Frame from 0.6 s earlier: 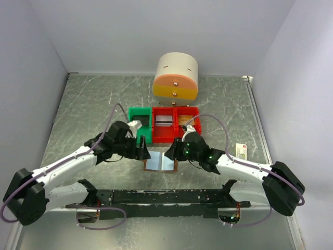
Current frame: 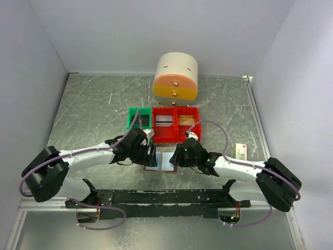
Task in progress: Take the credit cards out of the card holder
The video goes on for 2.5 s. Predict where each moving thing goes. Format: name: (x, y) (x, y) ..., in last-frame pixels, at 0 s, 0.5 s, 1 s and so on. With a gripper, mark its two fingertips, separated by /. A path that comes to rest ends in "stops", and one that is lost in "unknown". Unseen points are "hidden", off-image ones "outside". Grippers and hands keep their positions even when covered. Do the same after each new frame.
robot's left gripper: (146, 162)/(157, 165) (150, 164)/(157, 165) (148, 162)/(154, 163) (149, 162)/(149, 162) (132, 151)/(149, 154) (95, 127)/(114, 123)
robot's right gripper: (170, 161)/(175, 161) (168, 162)/(169, 162) (169, 160)/(170, 161) (171, 160)/(173, 160) (178, 136)/(193, 138) (193, 121)/(212, 124)

